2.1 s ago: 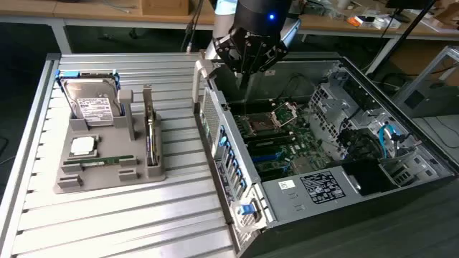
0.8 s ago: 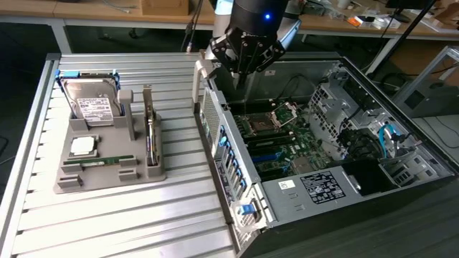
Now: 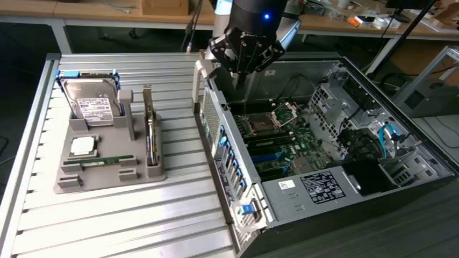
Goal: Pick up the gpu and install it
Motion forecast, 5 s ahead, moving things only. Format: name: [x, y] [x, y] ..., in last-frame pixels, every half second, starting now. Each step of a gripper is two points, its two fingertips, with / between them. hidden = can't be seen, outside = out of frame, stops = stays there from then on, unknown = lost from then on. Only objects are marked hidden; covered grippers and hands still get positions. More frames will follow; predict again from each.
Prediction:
gripper: [238, 85]/[237, 85] [237, 85]/[237, 85] [236, 85]/[236, 85] [236, 86]/[235, 86] [235, 86]/[234, 86] [233, 86]/[232, 86] [231, 86]/[231, 86] [229, 86]/[229, 86] [228, 86]/[228, 86] stops

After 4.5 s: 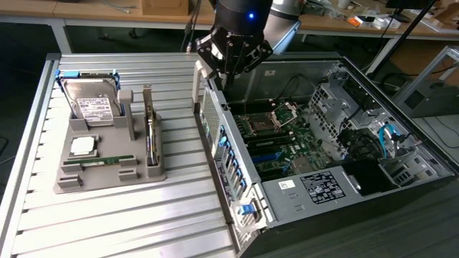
gripper: [227, 86]/[226, 86] [225, 86]/[225, 86] [224, 86]/[224, 86] [222, 86]/[222, 86] [221, 86]/[221, 86] [220, 86]/[220, 86] [219, 86]/[219, 86] [217, 87]/[217, 87] [216, 87]/[215, 87] stops

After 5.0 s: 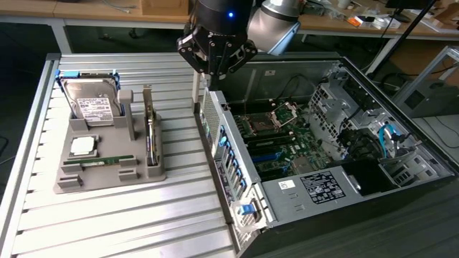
gripper: [212, 87]/[212, 87] [211, 87]/[211, 87] [209, 87]/[209, 87] [207, 87]/[207, 87] [206, 87]/[205, 87] [204, 87]/[203, 87] [202, 87]/[201, 87] [200, 87]/[200, 87] [198, 88]/[197, 88] [196, 88]/[196, 88] [194, 88]/[193, 88]

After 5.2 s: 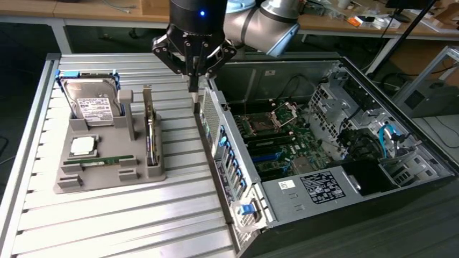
gripper: [192, 88]/[192, 88] [190, 88]/[190, 88] [188, 88]/[188, 88] [186, 88]/[186, 88] [183, 88]/[182, 88] [181, 89]/[180, 89] [179, 89]/[178, 89] [176, 89]/[176, 89] [172, 89]/[172, 89] [168, 89]/[168, 89] [164, 89]/[164, 89]

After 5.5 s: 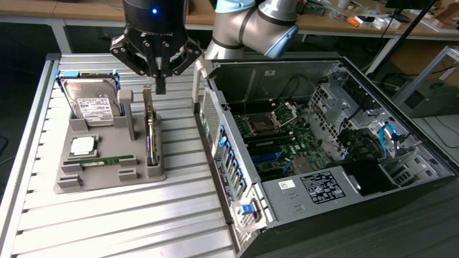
gripper: [161, 90]/[161, 90] [158, 90]/[158, 90] [154, 90]/[154, 90] [153, 90]/[153, 90] [153, 90]/[153, 90] [154, 90]/[152, 90] [165, 89]/[141, 90] [165, 90]/[141, 90] [164, 93]/[140, 94] [164, 97]/[141, 97] [164, 100]/[141, 100]

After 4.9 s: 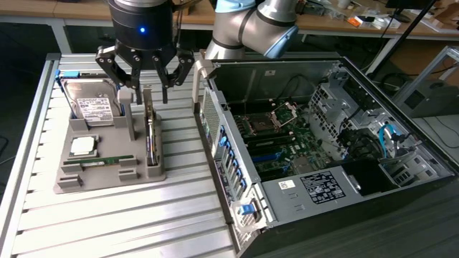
gripper: [164, 99]/[141, 100] [164, 102]/[141, 102] [164, 104]/[141, 105] [163, 106]/[141, 107] [163, 108]/[141, 109] [163, 110]/[141, 111] [163, 112]/[141, 113] [163, 113]/[142, 114] stops

